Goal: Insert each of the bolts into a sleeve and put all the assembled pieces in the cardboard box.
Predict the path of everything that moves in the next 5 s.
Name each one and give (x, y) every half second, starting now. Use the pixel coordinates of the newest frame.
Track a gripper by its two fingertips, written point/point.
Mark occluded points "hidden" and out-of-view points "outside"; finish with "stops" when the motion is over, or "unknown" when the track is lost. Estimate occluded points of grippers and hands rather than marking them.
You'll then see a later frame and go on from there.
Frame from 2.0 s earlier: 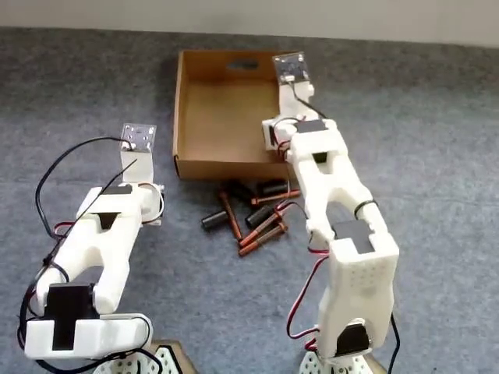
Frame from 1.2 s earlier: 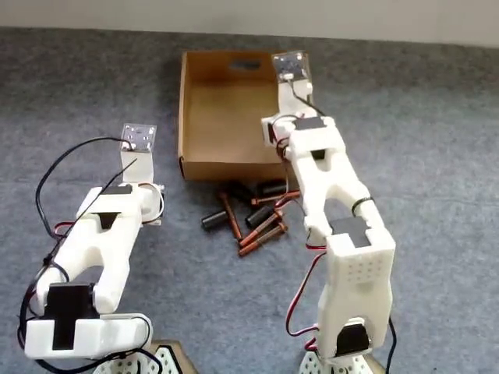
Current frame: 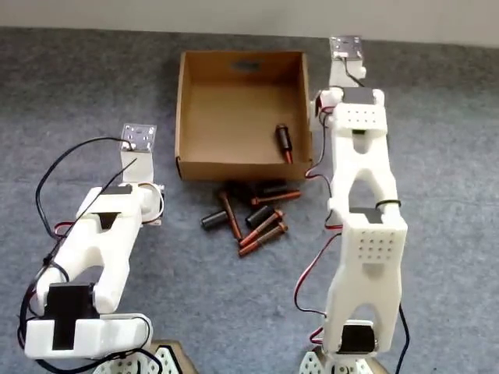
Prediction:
left gripper: (147, 212)/(156, 212) (147, 212)/(156, 212) (147, 212)/(156, 212) (147, 212)/(156, 212) (147, 212)/(156, 212) (147, 212)/(156, 212) (125, 209)/(133, 206) (110, 210)/(119, 206) stops
right gripper: (320, 126)/(338, 126) (313, 127)/(331, 126) (332, 119)/(352, 121) (351, 111)/(372, 115) (304, 159)/(324, 156) (240, 221)/(259, 209) (216, 236)/(229, 219) (213, 239)/(223, 218) (215, 239)/(222, 217) (207, 232)/(215, 215) (211, 234)/(217, 219)

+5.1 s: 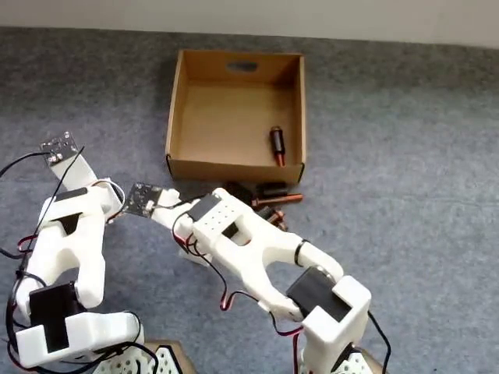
black sleeve: hidden hidden hidden hidden hidden (299, 226) (302, 227) (305, 229) (309, 230) stops
copper bolt: hidden hidden hidden (231, 215) (231, 215) (231, 215) (231, 215) (231, 215) (231, 215) (213, 220) (191, 226)
left gripper: (108, 210)/(116, 206) (108, 210)/(116, 206) (108, 210)/(116, 206) (109, 210)/(117, 206) (115, 209)/(124, 205) (122, 208)/(130, 204) (148, 206)/(159, 204) (178, 205)/(192, 205) (208, 204)/(226, 205) (201, 209)/(216, 210) (184, 214)/(196, 216)
right gripper: (212, 235)/(218, 221) (227, 242)/(235, 229) (278, 248)/(289, 239) (317, 250)/(331, 244) (306, 240)/(320, 235) (294, 230)/(309, 225) (294, 229)/(310, 225) (298, 231)/(314, 227) (301, 232)/(317, 229) stops

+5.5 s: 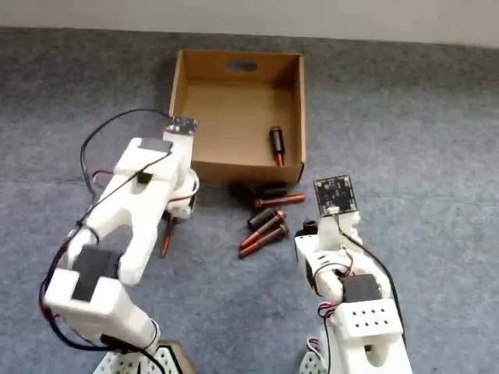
black sleeve: (310, 231) (310, 231) (310, 231) (310, 231) (310, 231) (307, 224) (302, 206) (297, 189) (297, 183) (296, 178) (296, 172)
copper bolt: (169, 231) (167, 237) (166, 243) (164, 247) (162, 245) (163, 229) (169, 191) (174, 153) (209, 153) (245, 152) (281, 152)
left gripper: (167, 220)/(176, 222) (166, 226)/(175, 229) (165, 232)/(174, 236) (164, 236)/(173, 241) (162, 236)/(171, 241) (162, 222)/(172, 227) (164, 189)/(177, 192) (166, 155)/(182, 157) (202, 150)/(220, 153) (238, 146)/(258, 149) (274, 141)/(296, 145)
right gripper: (302, 232)/(318, 229) (302, 232)/(318, 229) (302, 233)/(318, 230) (302, 233)/(318, 230) (302, 233)/(318, 230) (299, 225)/(316, 222) (292, 206)/(312, 202) (285, 187)/(308, 182) (285, 181)/(306, 175) (284, 174)/(304, 168) (284, 168)/(302, 161)

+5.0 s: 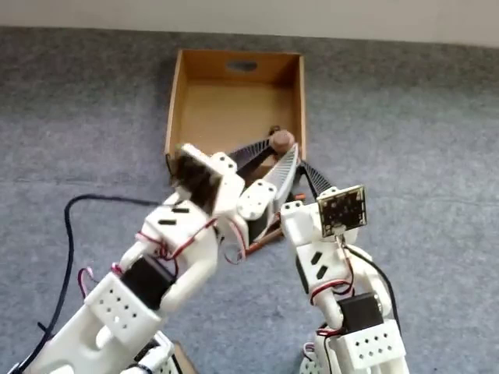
black sleeve: (296, 172) (296, 174) (295, 173) (295, 174) hidden hidden (286, 178) (286, 178) (295, 172) (289, 148) (279, 117)
copper bolt: (281, 152) (289, 145) (284, 135) (290, 140) (281, 159) (288, 164) (286, 173) (285, 175) (294, 169) (289, 145) (279, 115)
left gripper: (274, 141)/(296, 145) (283, 133)/(304, 138) (277, 122)/(299, 125) (284, 130)/(305, 135) (274, 149)/(295, 153) (280, 156)/(297, 163) (275, 167)/(290, 174) (216, 149)/(237, 154) (168, 168)/(187, 172) (156, 198)/(171, 200) (152, 223)/(164, 224)
right gripper: (284, 168)/(302, 161) (284, 169)/(304, 163) (283, 168)/(302, 161) (284, 169)/(304, 163) (276, 171)/(297, 164) (280, 170)/(300, 164) (276, 172)/(300, 166) (274, 172)/(299, 167) (282, 166)/(308, 161) (278, 146)/(301, 141) (270, 119)/(288, 116)

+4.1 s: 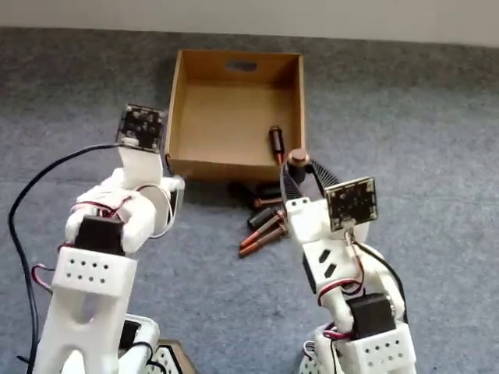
copper bolt with black sleeve: (278, 146) hidden hidden hidden hidden hidden hidden hidden hidden hidden (288, 145)
black sleeve: (297, 171) (287, 143) (276, 108) hidden hidden hidden hidden hidden hidden hidden (274, 147)
copper bolt: (296, 168) (287, 140) (276, 108) (264, 134) (264, 139) (264, 143) hidden hidden hidden hidden (275, 150)
left gripper: (160, 175)/(178, 178) (155, 204)/(169, 205) (153, 225)/(165, 226) stops
right gripper: (284, 164)/(310, 160) (276, 141)/(298, 137) (267, 111)/(285, 108) (257, 136)/(274, 133) (257, 142)/(273, 139) (257, 146)/(275, 143) (256, 134)/(276, 130) (255, 152)/(276, 147) (254, 178)/(275, 172) (253, 205)/(274, 196) (247, 227)/(267, 216)

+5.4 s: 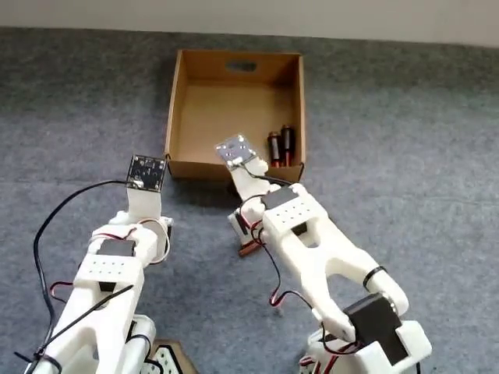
copper bolt: (263, 230) (261, 231) hidden hidden hidden hidden (268, 249) stops
copper bolt: (264, 241) (264, 241) hidden hidden hidden hidden (270, 257) stops
right gripper: (247, 225)/(267, 213) (253, 223)/(270, 212) (248, 235)/(264, 222) (243, 247)/(258, 232) (242, 254)/(254, 236) (247, 253)/(255, 232) (247, 241)/(260, 225) (250, 230)/(265, 217) (255, 222)/(269, 211) (263, 216)/(277, 206) (271, 213)/(285, 205)

